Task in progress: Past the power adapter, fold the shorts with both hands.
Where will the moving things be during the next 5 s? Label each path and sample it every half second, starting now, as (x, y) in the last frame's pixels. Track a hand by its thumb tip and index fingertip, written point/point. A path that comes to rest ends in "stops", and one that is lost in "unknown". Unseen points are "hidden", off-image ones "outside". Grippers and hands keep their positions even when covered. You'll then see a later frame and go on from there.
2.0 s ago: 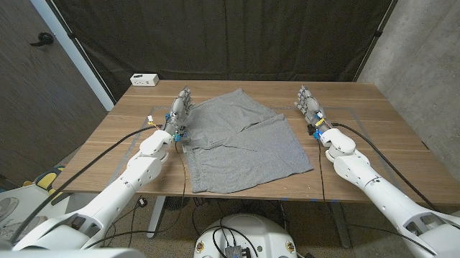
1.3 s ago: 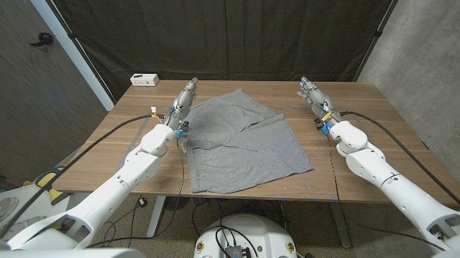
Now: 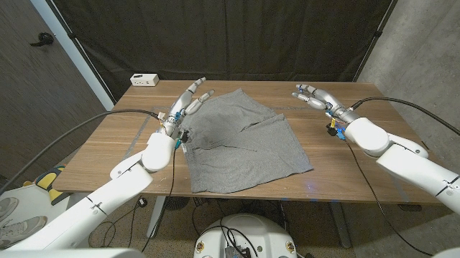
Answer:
left robot hand: (213, 92)/(205, 79) (217, 98)/(207, 83) (218, 108)/(208, 92) (218, 119)/(209, 101) (218, 128)/(209, 109) (217, 138)/(208, 118) (214, 146)/(205, 127) (212, 154)/(203, 134) (210, 162)/(202, 142) (209, 172)/(205, 151) (206, 178)/(202, 155)
right robot hand: (293, 94)/(296, 86) (293, 101)/(298, 90) (293, 110)/(298, 97) (293, 120)/(299, 106) (293, 128)/(299, 114) (293, 137)/(298, 121) (293, 146)/(298, 129) (292, 153)/(298, 136) (290, 160)/(297, 143) (292, 168)/(298, 148) (295, 170)/(299, 152)

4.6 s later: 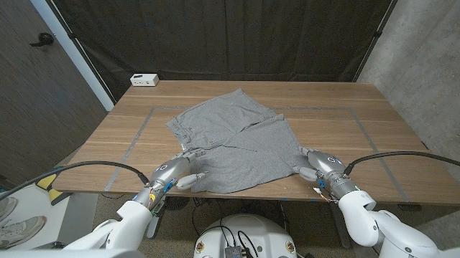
grey shorts: (236, 143) (236, 143) (236, 143) (236, 143) (236, 142) (235, 142) (234, 141) (233, 138) (232, 135) (232, 133) (230, 132)
left robot hand: (208, 173)/(205, 152) (206, 179)/(202, 155) (203, 185)/(199, 158) (201, 189)/(198, 164) (198, 187)/(198, 172) (195, 182)/(196, 173) (192, 179)/(194, 171) (193, 171)/(195, 163) (193, 164)/(195, 156) (189, 158)/(191, 150) (182, 152)/(183, 143)
right robot hand: (293, 168)/(298, 149) (295, 171)/(299, 152) (297, 173)/(299, 155) (299, 174)/(299, 157) (299, 171)/(299, 160) (300, 168)/(300, 161) (300, 166)/(299, 160) (303, 161)/(302, 156) (307, 157)/(306, 152) (309, 154)/(308, 149) (310, 154)/(308, 148)

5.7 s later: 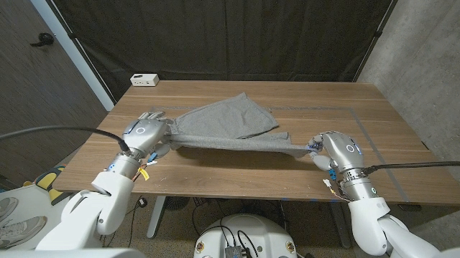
grey shorts: (228, 130) (227, 130) (227, 131) (226, 131) (226, 131) (226, 130) (224, 128) (221, 125) (219, 122) (218, 120) (217, 118)
left robot hand: (172, 142)/(172, 133) (162, 137)/(162, 129) (157, 135)/(157, 128) (154, 132)/(156, 126) (153, 127)/(157, 122) (148, 123)/(153, 120) (143, 120)/(149, 118) (140, 117)/(146, 115) (142, 113)/(147, 113) (144, 109)/(148, 110) (146, 106)/(149, 108)
right robot hand: (311, 153)/(309, 147) (311, 149)/(309, 143) (305, 139)/(304, 133) (299, 130)/(298, 125) (293, 121)/(291, 115) (285, 109)/(284, 104) (280, 102)/(278, 97) (276, 95)/(275, 90) (274, 92)/(272, 87) (271, 88)/(270, 83) (269, 85)/(267, 80)

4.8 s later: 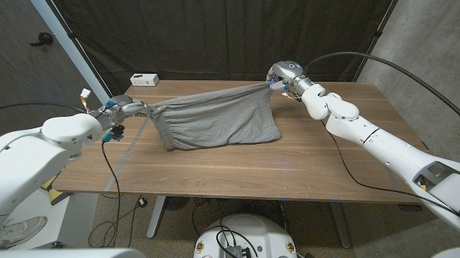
grey shorts: (217, 119) (216, 116) (214, 114) (213, 114) (212, 116) (211, 119) (210, 122) stops
left robot hand: (145, 107)/(149, 109) (148, 104)/(150, 106) (151, 101)/(153, 104) (153, 102)/(154, 105) (156, 104)/(156, 106) (158, 108)/(157, 110) (161, 112)/(158, 113) (162, 115)/(157, 113) (161, 114)/(153, 111) (160, 110)/(149, 107) (163, 108)/(148, 101)
right robot hand: (270, 86)/(268, 81) (267, 82)/(266, 77) (264, 80)/(262, 75) (259, 79)/(257, 74) (253, 80)/(252, 75) (251, 84)/(249, 79) (249, 88)/(248, 83) stops

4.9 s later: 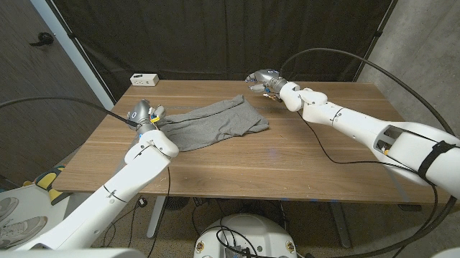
left robot hand: (162, 108)/(147, 102) (165, 108)/(151, 100) (170, 115)/(155, 102) (174, 122)/(159, 105) (175, 128)/(162, 109) (175, 132)/(165, 113) (175, 133)/(168, 118) (175, 135)/(171, 123) (176, 137)/(175, 128) (178, 139)/(179, 133) (176, 135)/(178, 130)
right robot hand: (249, 87)/(245, 81) (249, 90)/(244, 83) (248, 97)/(244, 90) (248, 104)/(243, 96) (247, 110)/(244, 101) (247, 115)/(243, 106) (247, 120)/(242, 111) (246, 124)/(241, 115) (245, 128)/(241, 119) (245, 131)/(241, 123) (245, 131)/(241, 123)

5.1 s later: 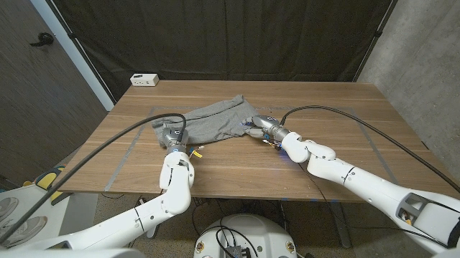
grey shorts: (209, 123) (208, 122) (208, 121) (208, 120) (209, 119) (209, 116) (211, 113) (212, 110) (214, 108) (215, 105) (218, 103)
left robot hand: (176, 134)/(178, 129) (178, 128)/(180, 125) (182, 123)/(185, 120) (186, 119)/(190, 116) (189, 113)/(195, 111) (191, 107)/(197, 105) (194, 100)/(199, 98) (198, 93)/(203, 91) (203, 88)/(209, 86) (209, 83)/(214, 82) (215, 80)/(221, 78)

